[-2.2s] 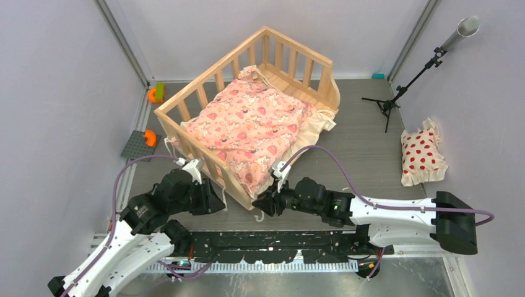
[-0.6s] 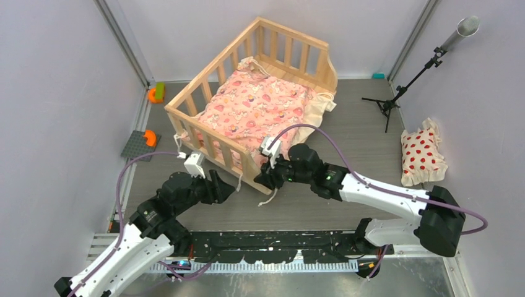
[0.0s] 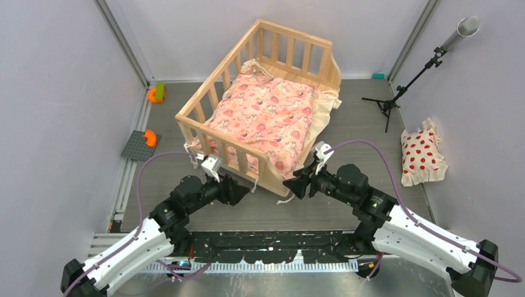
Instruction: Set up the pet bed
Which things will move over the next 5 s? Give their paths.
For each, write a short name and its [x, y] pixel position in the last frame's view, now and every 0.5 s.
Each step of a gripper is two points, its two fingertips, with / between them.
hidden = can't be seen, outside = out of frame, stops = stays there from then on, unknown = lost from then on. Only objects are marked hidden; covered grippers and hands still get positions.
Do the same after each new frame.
robot's left gripper: [238, 182]/[249, 188] [247, 191]/[259, 201] [248, 183]/[259, 190] [257, 182]/[263, 185] [260, 186]/[261, 186] [251, 197]/[252, 197] [243, 196]/[243, 196] [244, 198]/[244, 199] [246, 202]/[247, 202] [250, 204]/[250, 204] [254, 209]/[255, 210]
robot's right gripper: [284, 182]/[293, 173] [294, 190]/[304, 184] [294, 191]/[303, 186] [296, 192]/[305, 187] [294, 199]/[303, 193] [289, 195]/[297, 189] [288, 195]/[295, 189] [286, 193]/[287, 192] [284, 204]/[284, 203] [271, 215]/[272, 214] [268, 200]/[268, 200]

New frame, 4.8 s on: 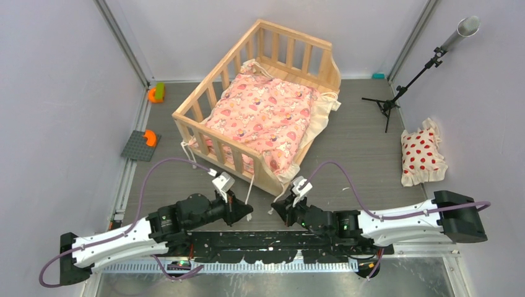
robot's left gripper: [252, 208]/[253, 208] [257, 209]/[258, 209] [265, 208]/[265, 209] [266, 208]/[268, 209] [265, 204]/[271, 211] [266, 208]/[270, 212] [261, 207]/[269, 215] [254, 203]/[270, 217] [252, 205]/[267, 217] [247, 205]/[255, 212] [246, 198]/[254, 207]
robot's right gripper: [273, 203]/[273, 203] [262, 192]/[262, 192] [262, 197]/[263, 197] [264, 199]/[264, 199] [267, 201]/[267, 201] [263, 199]/[263, 199] [261, 197]/[261, 197] stops

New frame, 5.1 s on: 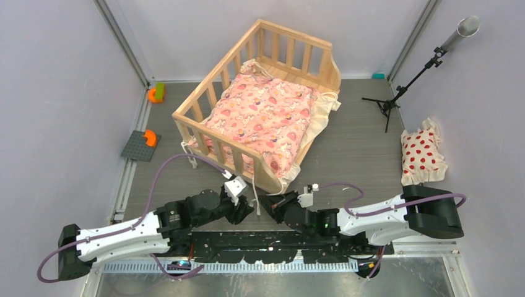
robot's left gripper: [246, 198]/[254, 208] [250, 195]/[257, 205] [252, 197]/[257, 204] [254, 200]/[255, 201] [252, 200]/[253, 200] [255, 197]/[255, 198] stops

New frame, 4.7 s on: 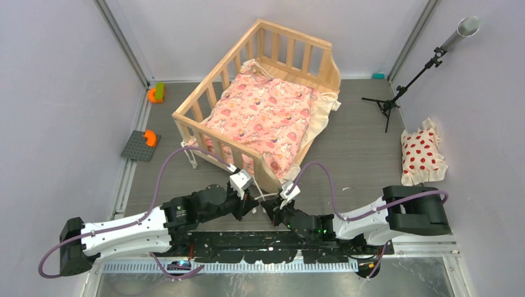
robot's left gripper: [258, 201]/[258, 202] [257, 197]/[258, 198] [256, 191]/[256, 192] [256, 192]/[257, 193] [258, 193]/[258, 194] [258, 194]/[259, 195] [258, 194]/[259, 195] [257, 195]/[258, 195] [258, 196]/[258, 197] [257, 193]/[258, 195] [254, 181]/[257, 185]
robot's right gripper: [262, 201]/[262, 201] [261, 203]/[262, 203] [263, 207]/[263, 206] [265, 209]/[269, 204] [269, 208]/[272, 201] [264, 202]/[267, 193] [261, 198]/[265, 188] [260, 194]/[264, 184] [260, 186]/[261, 184] [260, 188]/[261, 187] [261, 193]/[261, 192]

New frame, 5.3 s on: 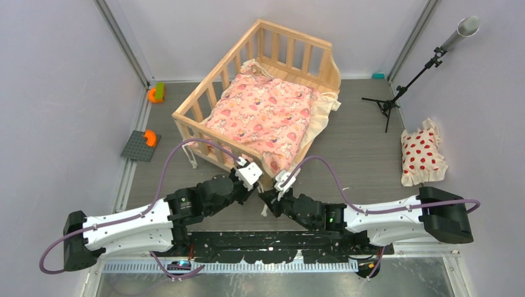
robot's left gripper: [253, 176]/[258, 182] [256, 177]/[260, 182] [250, 179]/[256, 187] [253, 183]/[258, 192] [254, 179]/[258, 190] [257, 186]/[260, 195] [260, 192]/[262, 201] [262, 194]/[263, 201] [263, 195]/[263, 196] [263, 192]/[263, 193] [268, 191]/[268, 192]

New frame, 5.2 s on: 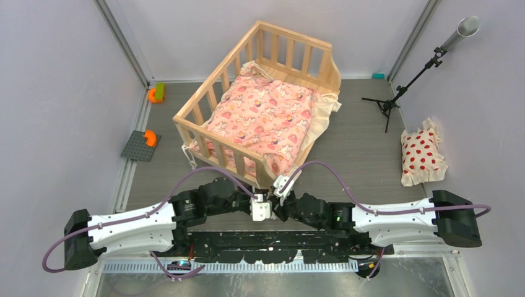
robot's left gripper: [269, 191]/[269, 192] [269, 188]/[269, 189] [266, 187]/[267, 188] [265, 187]/[265, 190] [263, 187]/[263, 188] [262, 186]/[262, 187] [264, 192]/[264, 193] [268, 191]/[268, 192] [259, 181]/[259, 183] [242, 186]/[246, 191] [249, 189]/[255, 199]

